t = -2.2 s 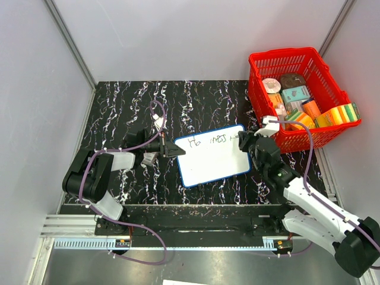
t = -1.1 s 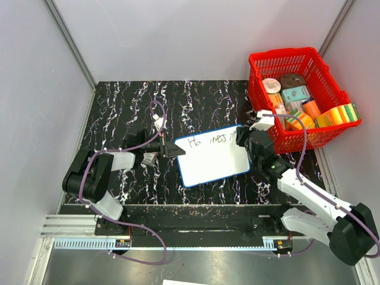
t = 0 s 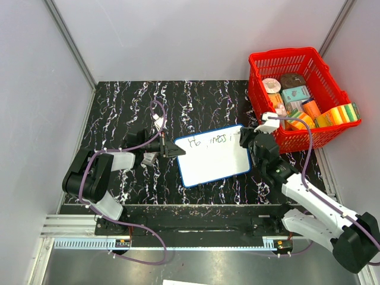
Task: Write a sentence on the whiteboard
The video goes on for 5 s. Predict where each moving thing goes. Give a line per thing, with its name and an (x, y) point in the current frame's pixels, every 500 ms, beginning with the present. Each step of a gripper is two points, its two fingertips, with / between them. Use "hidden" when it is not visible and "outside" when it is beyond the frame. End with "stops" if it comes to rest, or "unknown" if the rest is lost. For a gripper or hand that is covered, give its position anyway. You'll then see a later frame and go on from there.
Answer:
robot's right gripper: (242, 128)/(245, 128) (241, 130)/(244, 130) (241, 129)/(243, 130) (240, 132)/(242, 132) (240, 133)/(242, 133) (240, 130)/(242, 131) (241, 129)/(244, 129) (242, 130)/(244, 130) (242, 132)/(244, 133) (250, 126)/(253, 126) (243, 131)/(246, 131)

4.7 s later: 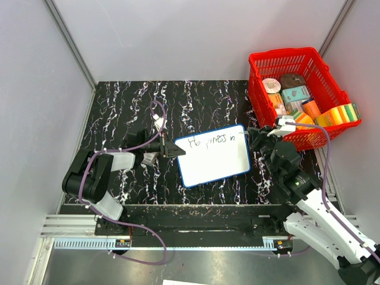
whiteboard marker: (252, 132) (239, 141) (221, 150) (217, 150) (214, 152) (206, 157) (202, 158) stops
robot's right gripper: (250, 128)/(252, 128) (237, 137)/(239, 137) (218, 146)/(220, 145) (213, 146)/(215, 145) (212, 148)/(214, 147) (201, 155)/(203, 154) (199, 153)/(201, 152) (201, 152)/(203, 151) (201, 150)/(203, 149) (201, 151)/(203, 150) (201, 154)/(204, 153)

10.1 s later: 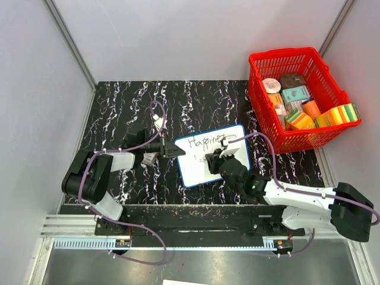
whiteboard marker: (209, 158) (210, 157) (210, 156) (210, 156) (211, 157) (213, 156) (217, 151) stops
robot's right gripper: (207, 154)/(209, 154) (208, 154)/(211, 153) (208, 153)/(210, 152) (208, 153)/(211, 153) (209, 154)/(211, 154) (211, 152)/(214, 152) (215, 147)/(217, 146) stops

